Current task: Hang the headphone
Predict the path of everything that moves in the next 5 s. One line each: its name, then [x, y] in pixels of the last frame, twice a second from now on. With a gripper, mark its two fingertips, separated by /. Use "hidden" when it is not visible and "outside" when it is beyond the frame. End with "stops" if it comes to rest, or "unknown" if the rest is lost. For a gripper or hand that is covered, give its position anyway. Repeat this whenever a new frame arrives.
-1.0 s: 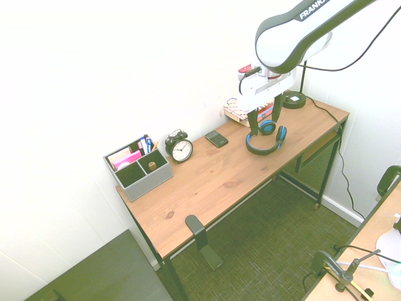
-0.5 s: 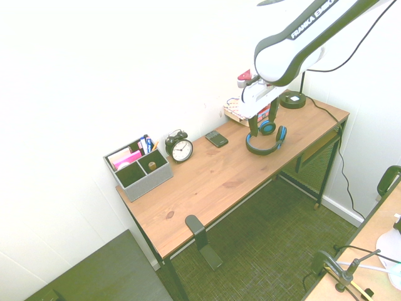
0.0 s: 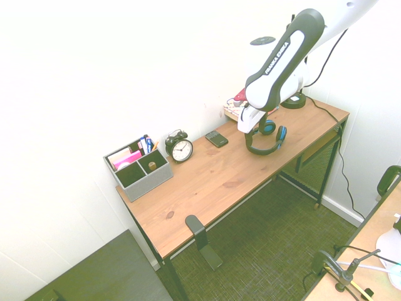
black and blue headphones: [266, 138] [266, 138] [266, 138] [266, 138] [266, 138] [266, 138] [271, 133] [272, 141] [251, 192] [232, 241] [222, 256]
robot gripper: [249, 146]/[261, 132] [248, 149]/[260, 135] [246, 159]/[259, 145] [245, 157]/[255, 147] [246, 155]/[251, 149] [249, 151]/[251, 149] [253, 145]/[256, 143] [253, 155]/[256, 153] [228, 207]/[231, 204] [204, 255]/[208, 252] [197, 267]/[200, 263]

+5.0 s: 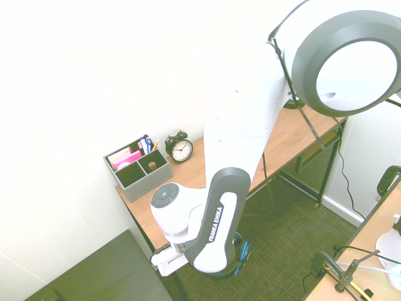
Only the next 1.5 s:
black and blue headphones: [222, 256] [223, 259] [219, 264] [212, 263]
robot gripper: [197, 267]/[200, 263] [195, 268]/[208, 257] [200, 252]/[218, 235] [210, 207]/[228, 190]

